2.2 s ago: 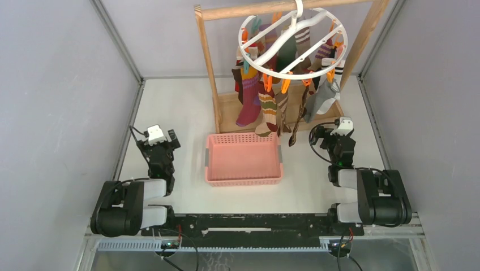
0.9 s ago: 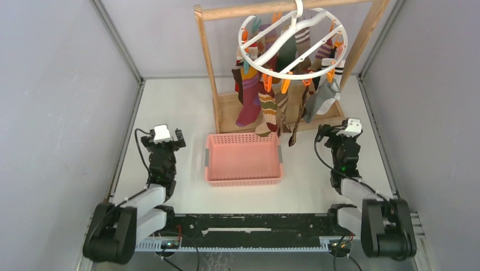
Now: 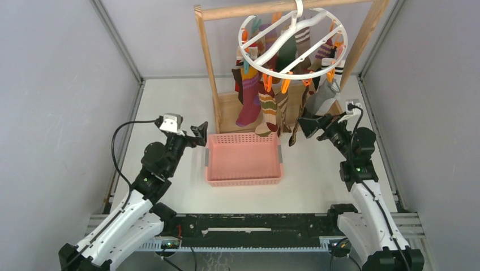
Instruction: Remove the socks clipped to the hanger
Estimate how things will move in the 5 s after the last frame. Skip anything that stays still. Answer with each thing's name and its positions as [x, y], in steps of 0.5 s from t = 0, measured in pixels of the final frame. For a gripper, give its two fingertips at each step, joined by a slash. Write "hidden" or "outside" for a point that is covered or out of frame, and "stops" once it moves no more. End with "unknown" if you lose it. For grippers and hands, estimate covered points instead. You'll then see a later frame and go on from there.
brown argyle sock: [300, 115] [300, 114] [299, 114] [293, 117] [285, 119] [277, 116] [271, 113] [274, 113] [278, 114] [282, 114] [284, 114]
multicolour striped beige sock: [268, 109] [268, 109] [268, 109] [265, 109] [260, 109] [255, 107] stops
robot's left gripper: [184, 117]/[206, 122] [192, 113]/[212, 118] [181, 122]/[201, 120] [196, 128]/[215, 128] [201, 128]/[219, 129] [205, 137]/[221, 138] [204, 140]/[219, 140] [203, 140]/[219, 140] [205, 140]/[220, 141] [204, 140]/[220, 141] [205, 136]/[220, 137]
robot's right gripper: [299, 117]/[313, 116] [298, 118]/[304, 122] [287, 121]/[297, 122] [267, 129]/[283, 129] [265, 138]/[279, 135] [276, 150]/[290, 148] [275, 154]/[289, 152] [266, 156]/[279, 153] [274, 149]/[289, 147] [271, 159]/[285, 156] [270, 160]/[284, 157]

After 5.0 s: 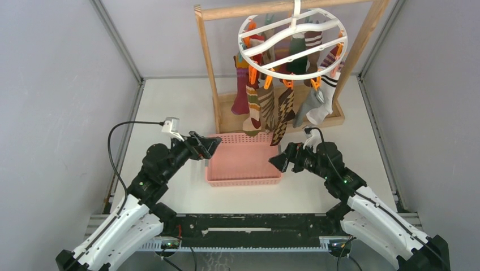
brown argyle sock: [283, 114] [289, 115] [295, 114] [298, 114] [299, 113] [300, 111] [301, 109] [304, 109] [309, 109] [313, 117] [304, 129]
multicolour striped beige sock: [253, 108] [258, 109] [261, 109] [265, 109] [267, 109] [267, 109] [268, 109] [269, 109] [271, 109] stops
robot's left gripper: [205, 137]/[220, 138] [205, 135]/[220, 136] [215, 139]/[230, 140] [226, 145]/[240, 147] [235, 142]/[250, 146] [237, 141]/[252, 146] [237, 141]/[252, 147] [236, 141]/[252, 147] [235, 140]/[250, 146] [236, 143]/[251, 150] [247, 148]/[260, 159]
robot's right gripper: [270, 160]/[284, 157] [270, 160]/[284, 157] [274, 153]/[288, 151] [281, 143]/[295, 142] [294, 130]/[305, 131] [294, 126]/[306, 128] [289, 122]/[304, 126] [292, 123]/[303, 127] [297, 123]/[297, 123] [300, 135]/[300, 135] [286, 148]/[286, 148]

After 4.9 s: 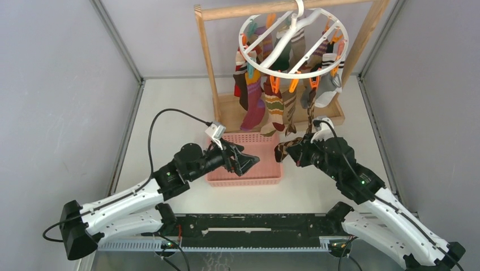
brown argyle sock: [305, 129] [300, 131] [300, 131] [299, 131] [299, 130] [295, 128] [289, 125] [288, 126] stops
multicolour striped beige sock: [275, 108] [272, 109] [269, 109] [265, 109] [263, 109] [262, 109] [260, 109] stops
robot's left gripper: [245, 148]/[259, 158] [257, 153]/[271, 165] [268, 153]/[279, 167] [270, 152]/[282, 166] [273, 154]/[279, 161] [276, 162]/[276, 162] [273, 163]/[273, 163] stops
robot's right gripper: [287, 148]/[287, 148] [281, 152]/[281, 152] [279, 154]/[279, 154] [278, 156]/[278, 156] [276, 155]/[276, 155] [275, 157]/[276, 156] [288, 146]/[298, 143] [293, 123]/[315, 116] [283, 101]/[305, 94] [282, 87]/[300, 82] [287, 82]/[301, 77]

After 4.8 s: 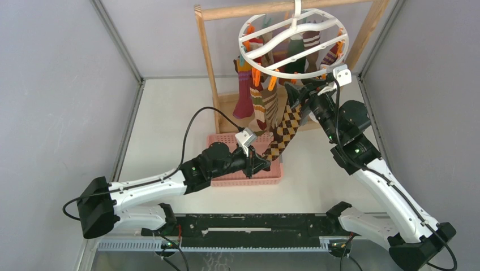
brown argyle sock: [286, 128] [287, 127] [284, 126] [280, 154] [267, 169] [254, 168] [238, 145] [235, 145] [235, 148] [237, 154] [238, 158]
multicolour striped beige sock: [258, 108] [258, 108] [258, 108] [259, 108] [260, 108] [262, 109] [269, 110] [273, 110] stops
robot's left gripper: [270, 162]/[270, 162] [269, 163]/[269, 163] [268, 163]/[268, 163] [268, 163]/[268, 163] [263, 161]/[263, 161] [251, 153]/[251, 153] [235, 138]/[236, 139] [230, 135]/[232, 135] [230, 137]/[232, 138] [225, 148]/[235, 150] [218, 149]/[238, 152]
robot's right gripper: [287, 82]/[302, 77] [285, 82]/[298, 77] [284, 79]/[293, 75] [287, 77]/[292, 75] [286, 78]/[292, 76] [282, 80]/[301, 75] [286, 102]/[305, 98] [290, 114]/[309, 112] [291, 120]/[309, 118] [290, 124]/[307, 122] [288, 125]/[305, 123]

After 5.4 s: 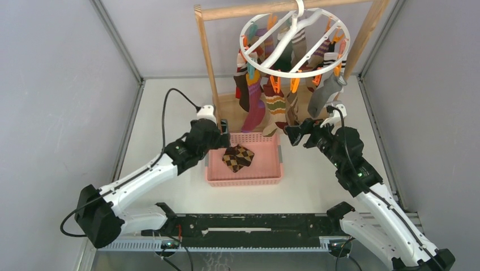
multicolour striped beige sock: [275, 109] [273, 109] [273, 108] [272, 108] [268, 106] [266, 106] stops
robot's left gripper: [210, 135]/[229, 135] [219, 122]/[220, 122] [221, 110]/[222, 110] [215, 105]/[217, 104] [212, 100]/[213, 100] [210, 96]/[212, 95] [202, 92]/[212, 88] [197, 105]/[216, 99] [196, 123]/[214, 120] [197, 130]/[216, 127] [196, 132]/[214, 128]
robot's right gripper: [286, 126]/[304, 124] [286, 129]/[302, 126] [285, 131]/[302, 128] [285, 132]/[302, 129] [286, 134]/[302, 131] [287, 134]/[303, 132] [287, 134]/[304, 132] [285, 138]/[301, 135] [274, 153]/[289, 149] [261, 150]/[276, 145] [266, 124]/[282, 122]

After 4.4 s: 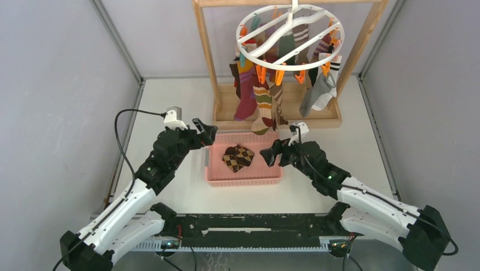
robot's left gripper: [197, 130]/[216, 127] [196, 131]/[214, 128] [196, 133]/[214, 130] [197, 133]/[215, 130] [197, 133]/[215, 130] [197, 134]/[215, 131] [196, 134]/[215, 131] [200, 126]/[218, 124] [214, 98]/[233, 99] [230, 87]/[248, 90] [239, 75]/[260, 81]
robot's right gripper: [261, 151]/[276, 146] [266, 126]/[282, 124] [268, 123]/[285, 121] [267, 138]/[280, 134] [259, 138]/[271, 135] [259, 125]/[272, 122] [257, 122]/[265, 120] [261, 122]/[261, 122] stops

